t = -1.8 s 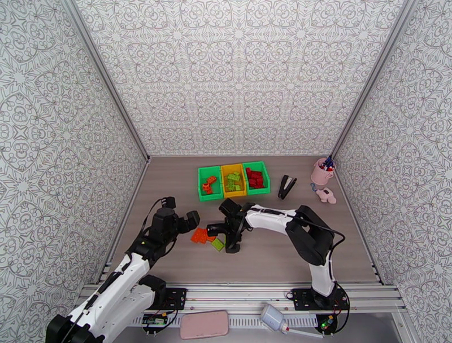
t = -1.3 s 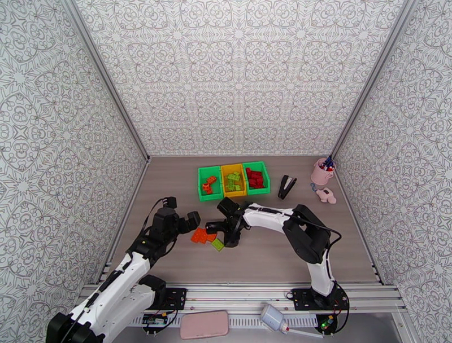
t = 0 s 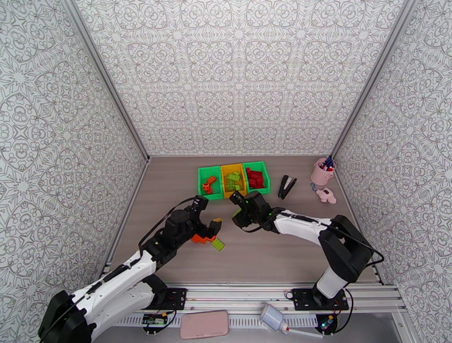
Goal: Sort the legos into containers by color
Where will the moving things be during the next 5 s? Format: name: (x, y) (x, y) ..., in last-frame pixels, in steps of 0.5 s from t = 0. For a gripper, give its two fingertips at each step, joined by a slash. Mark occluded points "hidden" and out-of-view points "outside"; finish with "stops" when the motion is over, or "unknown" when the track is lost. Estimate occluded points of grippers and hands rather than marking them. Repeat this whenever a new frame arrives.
lime green lego brick: (238, 214) (235, 206) (233, 199) (234, 187) (234, 178) stops
left gripper: (218, 220)/(201, 217) (218, 221)/(201, 218) (218, 221)/(201, 219) (222, 226)/(205, 221) (226, 230)/(210, 224) (225, 233)/(210, 226) (223, 232)/(207, 226) (220, 229)/(203, 223) (216, 225)/(199, 221) (214, 223)/(196, 221) (211, 219)/(193, 220)
right gripper: (235, 218)/(242, 211) (233, 211)/(239, 203) (230, 203)/(236, 196) (232, 190)/(238, 183) (232, 180)/(239, 174) (230, 179)/(239, 173) (230, 179)/(241, 172) (230, 180)/(243, 172) (230, 180)/(245, 172) (234, 182)/(250, 174) (237, 196)/(252, 186)

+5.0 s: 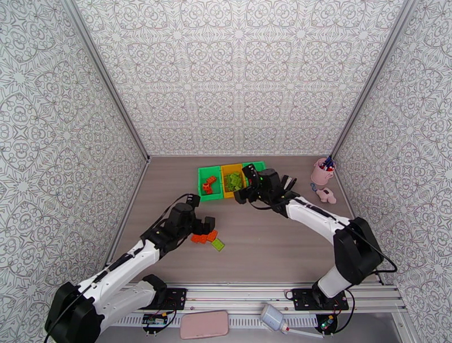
orange lego brick: (212, 236) (212, 236) hidden hidden hidden hidden hidden (211, 181) stops
left gripper: (211, 219)/(194, 220) (207, 218)/(191, 224) (191, 215)/(177, 225) (185, 213)/(172, 225) (190, 215)/(176, 226) (196, 216)/(180, 223) (201, 217)/(184, 221) (201, 219)/(184, 224) (204, 224)/(189, 236) (205, 227)/(188, 247) (205, 225)/(189, 244)
right gripper: (237, 196)/(252, 186) (232, 223)/(246, 212) (211, 240)/(220, 227) (208, 243)/(215, 229) (211, 240)/(215, 230) (210, 211)/(217, 202) (209, 183)/(218, 174) (208, 186)/(222, 176) (223, 201)/(239, 191) (226, 204)/(241, 194) (228, 206)/(244, 196)

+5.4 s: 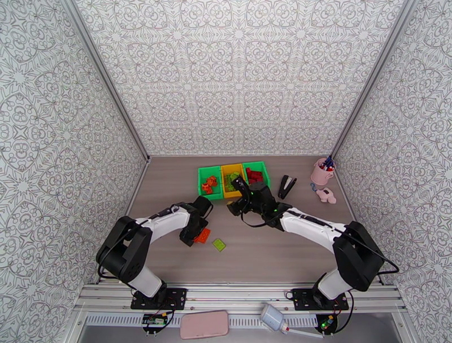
orange lego brick: (197, 235) (197, 235) (196, 229) (199, 210) (206, 188) (208, 182) stops
left gripper: (205, 226)/(190, 243) (203, 227)/(191, 241) (202, 223)/(190, 236) (206, 204)/(194, 216) (212, 181)/(200, 193) (215, 175)/(201, 186) (215, 172)/(201, 183) (202, 189)/(186, 198) (191, 203)/(175, 210) (192, 205)/(176, 212) (203, 212)/(185, 215)
right gripper: (230, 206)/(245, 196) (230, 205)/(246, 196) (234, 209)/(251, 199) (240, 211)/(257, 203) (240, 209)/(258, 201) (240, 211)/(257, 203) (236, 219)/(252, 209) (223, 241)/(236, 228) (213, 256)/(224, 239) (218, 249)/(223, 241) (236, 208)/(242, 200)

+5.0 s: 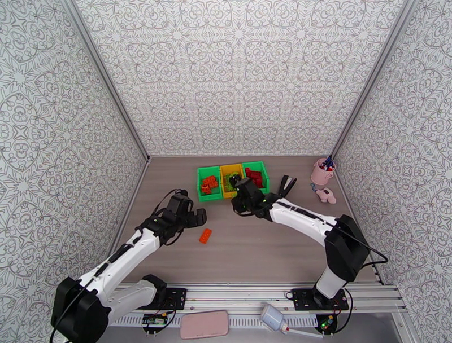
orange lego brick: (206, 236) (206, 236) (206, 236) (206, 236) (206, 236) (206, 236) (206, 232) (208, 215) (210, 198) (212, 185) (213, 187)
left gripper: (203, 212)/(185, 215) (207, 216)/(189, 217) (212, 218)/(194, 217) (214, 225)/(197, 222) (215, 235)/(198, 229) (212, 236)/(201, 231) (212, 232)/(202, 229) (213, 214)/(202, 212) (214, 195)/(202, 194) (214, 181)/(200, 182) (207, 185)/(190, 186)
right gripper: (236, 208)/(242, 200) (230, 192)/(236, 184) (225, 182)/(235, 174) (231, 189)/(246, 180) (240, 198)/(257, 190) (239, 198)/(257, 189) (241, 201)/(258, 193) (237, 205)/(254, 195) (233, 209)/(250, 198) (231, 211)/(248, 200) (237, 210)/(255, 200)

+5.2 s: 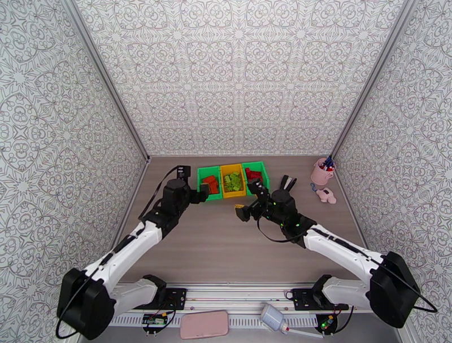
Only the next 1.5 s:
left gripper: (205, 186)/(186, 188) (193, 199)/(173, 200) (184, 202)/(164, 203) (178, 198)/(158, 200)
right gripper: (239, 209)/(258, 200) (267, 200)/(292, 192) (291, 198)/(318, 197) (294, 197)/(321, 197)

